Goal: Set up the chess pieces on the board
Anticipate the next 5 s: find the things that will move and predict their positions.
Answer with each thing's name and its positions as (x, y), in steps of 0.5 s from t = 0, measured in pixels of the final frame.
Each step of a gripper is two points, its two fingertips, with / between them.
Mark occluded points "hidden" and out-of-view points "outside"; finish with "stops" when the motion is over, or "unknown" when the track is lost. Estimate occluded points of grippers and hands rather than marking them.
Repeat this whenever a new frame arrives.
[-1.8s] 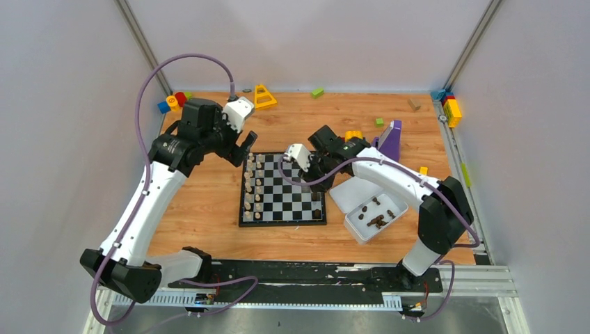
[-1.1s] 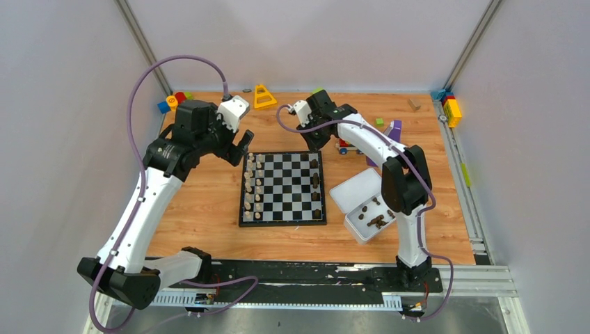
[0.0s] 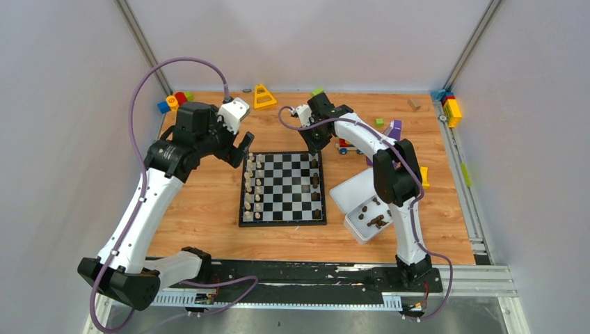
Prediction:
robot's left gripper: (224, 133)/(248, 151) (224, 134)/(247, 151) (224, 134)/(247, 152) (224, 134)/(247, 152) (228, 135)/(250, 153) (236, 143)/(255, 162) stops
robot's right gripper: (312, 152)/(314, 150) (312, 153)/(314, 152) (311, 155)/(314, 152) (310, 158)/(318, 151) (339, 152)/(349, 144) (367, 205)/(374, 199) (364, 204)/(369, 200) (362, 209)/(366, 204) (360, 205)/(364, 200) (358, 202)/(361, 197) (357, 203)/(359, 199)

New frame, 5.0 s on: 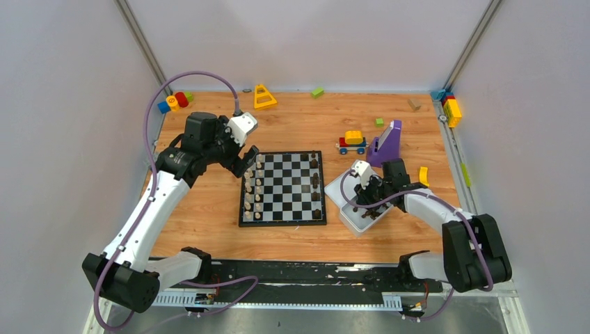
robot's right gripper: (357, 203)/(359, 200) (357, 199)/(359, 197) (363, 196)/(364, 194) (331, 189)/(332, 186) (305, 164)/(306, 162) (304, 165)/(305, 163) (304, 165)/(305, 163) (304, 163)/(305, 161) (304, 164)/(305, 163) (303, 165)/(306, 160) (308, 153)/(313, 146)

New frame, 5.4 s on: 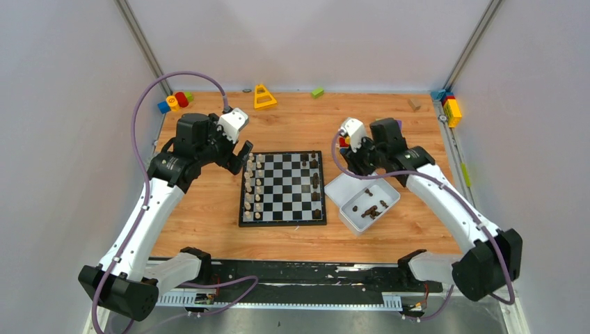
dark chess pawn: (355, 209) (355, 209) (355, 209) hidden hidden hidden hidden hidden (305, 172) stops
robot's right gripper: (348, 169)/(355, 161) (357, 206)/(363, 199) (354, 207)/(359, 201) (354, 209)/(357, 205) (357, 205)/(358, 203) (345, 169)/(346, 168) (308, 164)/(309, 163) (304, 169)/(305, 168) stops

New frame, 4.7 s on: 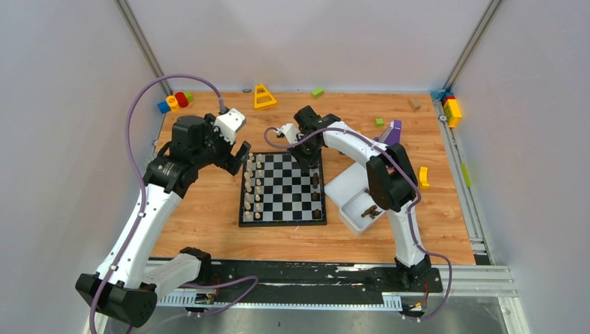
dark chess pawn: (369, 192) (369, 192) (369, 192) (369, 192) (369, 192) (369, 192) (369, 191) hidden hidden hidden (322, 180)
robot's left gripper: (223, 138)/(246, 156) (223, 138)/(246, 156) (224, 138)/(246, 156) (224, 138)/(246, 156) (225, 139)/(247, 157) (228, 140)/(250, 159) (228, 143)/(250, 161) (227, 142)/(249, 160) (227, 142)/(249, 161) (237, 144)/(256, 165) (285, 157)/(290, 178)
robot's right gripper: (304, 170)/(305, 169) (305, 170)/(306, 169) (306, 171)/(307, 170) (303, 174)/(307, 168) (318, 157)/(325, 148) (371, 190)/(379, 184) (372, 194)/(378, 189) (369, 194)/(374, 189) (369, 191)/(371, 190) (366, 186)/(367, 185) (315, 179)/(315, 178)

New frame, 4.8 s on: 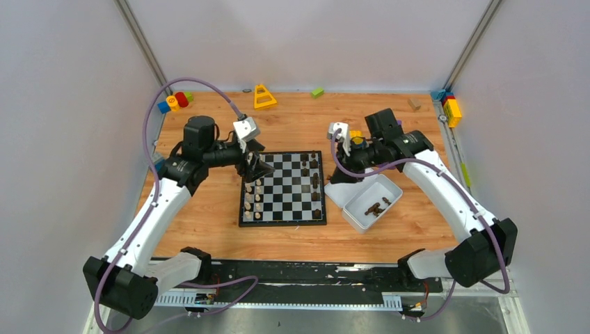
dark chess pawn: (329, 179) (306, 181) (303, 181) (303, 181) (305, 175) (307, 167) (308, 161) (309, 155) (309, 155) (308, 158) hidden
robot's left gripper: (266, 150)/(276, 170) (299, 167)/(301, 187) (303, 172)/(303, 185) (304, 176)/(304, 182) (304, 177)/(304, 180) (303, 159)/(303, 162) (306, 157)/(307, 160) (308, 155)/(308, 157) (308, 156)/(308, 158) (296, 154)/(303, 174) (241, 146)/(259, 165)
robot's right gripper: (331, 180)/(332, 179) (306, 180)/(306, 179) (305, 180)/(305, 179) (304, 180)/(304, 178) (305, 179)/(305, 174) (317, 151)/(320, 144) (310, 152)/(312, 148) (310, 154)/(310, 152) (309, 154)/(309, 154) (312, 157)/(313, 156) (308, 164)/(309, 162)

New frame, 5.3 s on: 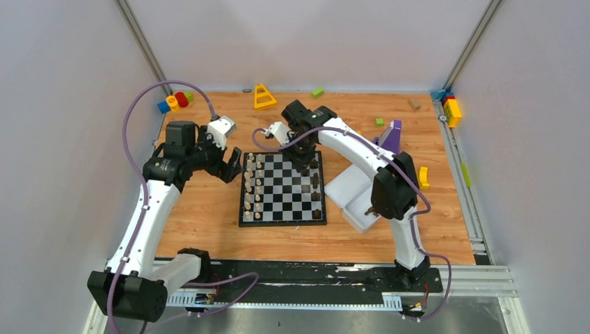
white plastic tray: (372, 203) (372, 203) (372, 203) (372, 203) (372, 203) (372, 203) (372, 203) (372, 203) (375, 205) (380, 217) (385, 233)
robot's right gripper: (301, 170)/(301, 168) (307, 177)/(308, 175) (309, 179)/(309, 177) (308, 179)/(309, 177) (307, 180)/(307, 178) (306, 182)/(308, 177) (299, 176)/(302, 168) (354, 170)/(364, 159) (364, 172)/(371, 166) (390, 204)/(396, 201) (382, 208)/(392, 198)

